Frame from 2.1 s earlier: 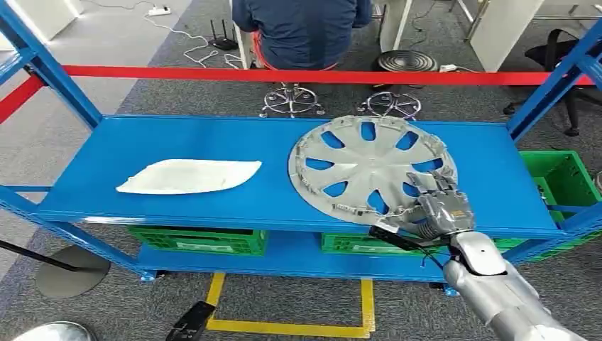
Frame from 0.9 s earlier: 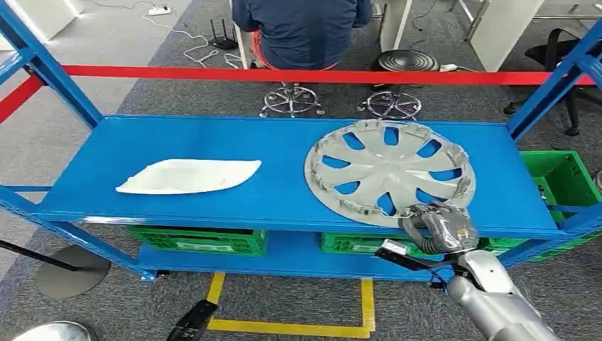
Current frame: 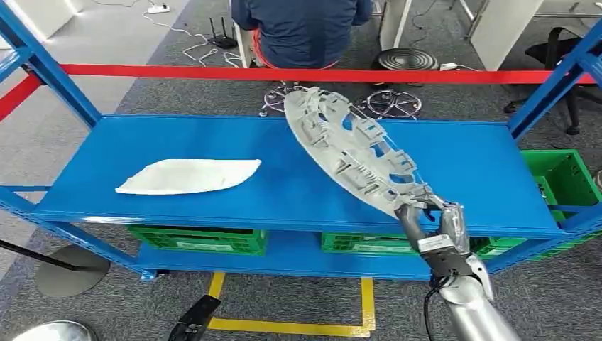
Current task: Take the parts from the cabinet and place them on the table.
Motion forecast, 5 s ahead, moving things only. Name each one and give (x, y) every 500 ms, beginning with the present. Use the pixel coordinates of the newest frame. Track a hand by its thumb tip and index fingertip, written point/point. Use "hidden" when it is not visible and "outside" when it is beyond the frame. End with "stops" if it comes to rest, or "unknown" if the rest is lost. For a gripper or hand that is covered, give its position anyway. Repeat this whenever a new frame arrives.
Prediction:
grey plastic hubcap: (360, 154) (340, 164) (287, 180) (287, 180) (271, 185) (245, 193) (219, 201) (234, 187) (241, 177) (238, 187) (262, 193)
right robot hand: (401, 209)/(404, 197) (389, 222)/(397, 209) (356, 233)/(354, 219) (355, 233)/(352, 220) (343, 238)/(340, 224) (325, 245)/(320, 231) (306, 252)/(299, 238) (307, 248)/(300, 230) (307, 248)/(299, 226) (299, 256)/(293, 235) (311, 262)/(309, 243)
left robot hand: outside outside outside outside outside outside (182, 307)/(146, 302) (187, 315)/(145, 301) (189, 322)/(144, 300) (186, 326)/(141, 304) (182, 331)/(135, 312)

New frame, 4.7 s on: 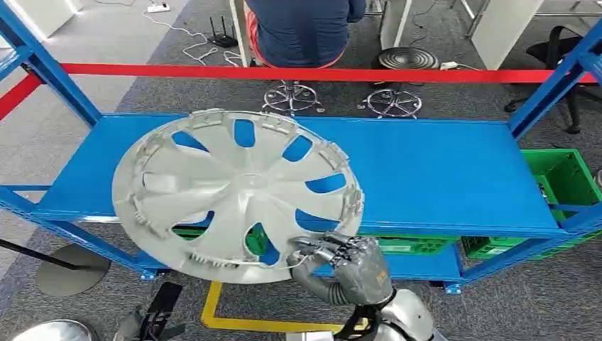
grey plastic hubcap: (238, 195) (277, 191) (318, 193) (325, 188) (330, 185) stops
right robot hand: (294, 260)/(290, 241) (323, 264)/(323, 245) (347, 264)/(349, 246) (352, 260)/(354, 242) (356, 257)/(358, 239) stops
left robot hand: (184, 328)/(138, 307) (181, 333)/(133, 316) (183, 333)/(136, 317) (195, 307)/(154, 296) (202, 286)/(167, 280) (192, 287)/(165, 280) (183, 287)/(163, 280) (180, 287)/(161, 281) (178, 287)/(158, 282) (174, 287)/(152, 281) (170, 288)/(145, 282)

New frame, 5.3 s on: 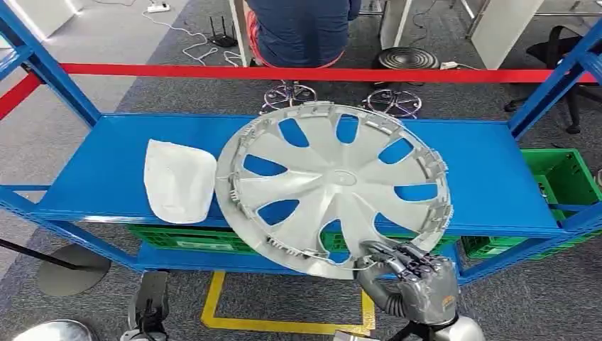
grey plastic hubcap: (334, 189) (333, 190) (329, 191) (329, 190) (326, 192) (324, 193) (322, 193) (327, 191) (334, 187) (340, 184) (327, 180)
white curved plastic part: (179, 181) (179, 181) (179, 181) (179, 181) (179, 181) (183, 180) (188, 179) (187, 172) (184, 163) (181, 153) (183, 150)
right robot hand: (360, 262)/(362, 244) (359, 262)/(361, 244) (357, 264)/(359, 246) (357, 263)/(359, 246) (356, 264)/(357, 247) (354, 265)/(355, 247) (352, 265)/(353, 248) (358, 263)/(362, 246) (366, 259)/(374, 244) (374, 256)/(385, 242) (365, 248)/(376, 235)
left robot hand: (167, 288)/(143, 284) (166, 290)/(141, 286) (165, 291)/(140, 287) (163, 291)/(138, 287) (162, 291)/(136, 287) (161, 293)/(135, 290) (161, 296)/(135, 292) stops

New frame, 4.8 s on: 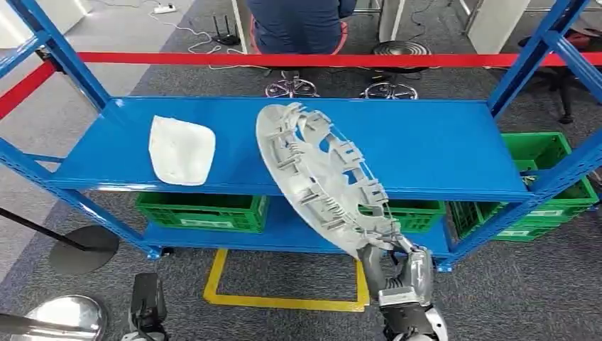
grey plastic hubcap: (328, 182) (325, 177) (294, 187) (270, 216) (245, 245) (247, 251) (253, 260) (268, 265) (274, 267) (273, 269) (267, 262)
white curved plastic part: (182, 151) (184, 150) (186, 150) (179, 146) (172, 142) (183, 141) (183, 141) (191, 139) (181, 141) (196, 138) (178, 139)
right robot hand: (367, 250)/(378, 236) (362, 246)/(373, 234) (352, 253)/(358, 241) (338, 270)/(338, 257) (324, 286)/(318, 273) (324, 289)/(320, 276) (326, 293)/(322, 281) (331, 295)/(331, 284) (334, 297)/(335, 285) (331, 299)/(333, 287) (326, 294)/(328, 283)
left robot hand: (165, 300)/(140, 291) (163, 300)/(138, 292) (164, 300)/(139, 292) (166, 299)/(142, 291) (168, 297)/(144, 289) (168, 295)/(143, 287) (170, 297)/(145, 289) (172, 299)/(149, 293) (177, 300)/(155, 294) stops

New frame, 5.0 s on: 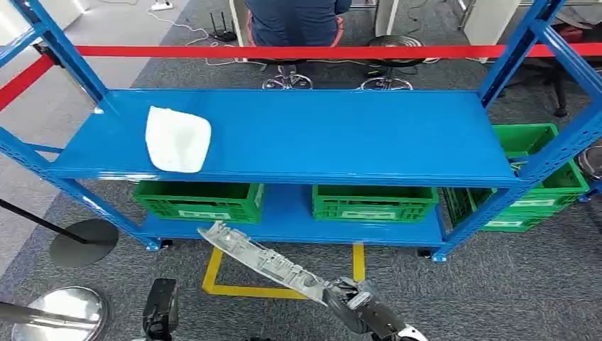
grey plastic hubcap: (267, 262) (266, 259) (265, 256) (264, 248) (266, 245) (264, 246) (261, 247) stops
white curved plastic part: (178, 139) (181, 131) (184, 123) (201, 110) (200, 101) (198, 98) (195, 97) (193, 96) (179, 96) (175, 96) (170, 96)
right robot hand: (326, 294)/(328, 283) (327, 291)/(328, 281) (327, 288)/(327, 279) (325, 280)/(325, 271) (327, 279)/(326, 269) (326, 281)/(325, 270) stops
left robot hand: (177, 303)/(155, 297) (177, 307)/(156, 301) (177, 310)/(157, 304) (180, 307)/(161, 300) (183, 306)/(164, 299) (186, 306)/(167, 299) (188, 306)/(170, 300) (191, 307)/(173, 300) stops

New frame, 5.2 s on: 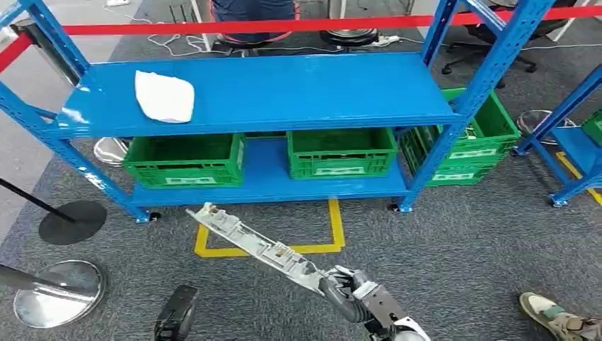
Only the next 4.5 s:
grey plastic hubcap: (260, 249) (257, 248) (257, 245) (254, 247) (252, 248) (251, 251) (250, 252) (242, 256) (231, 262) (223, 267)
white curved plastic part: (165, 97) (183, 93) (194, 89) (196, 90) (222, 85) (273, 82) (326, 82) (368, 86) (407, 91) (438, 95)
right robot hand: (324, 283)/(323, 272) (321, 282)/(320, 271) (318, 280)/(318, 270) (317, 280)/(317, 270) (316, 281)/(316, 270) (316, 283)/(315, 273) (316, 284)/(315, 273) (309, 286)/(308, 275) (301, 288)/(299, 278) (294, 290)/(292, 280)
left robot hand: (194, 306)/(176, 300) (189, 306)/(172, 300) (188, 306)/(171, 300) (190, 307)/(173, 300) (192, 306)/(174, 299) (190, 305)/(172, 299) (190, 305)/(172, 299) (184, 307)/(166, 300) (178, 308)/(159, 302) (172, 310)/(153, 303)

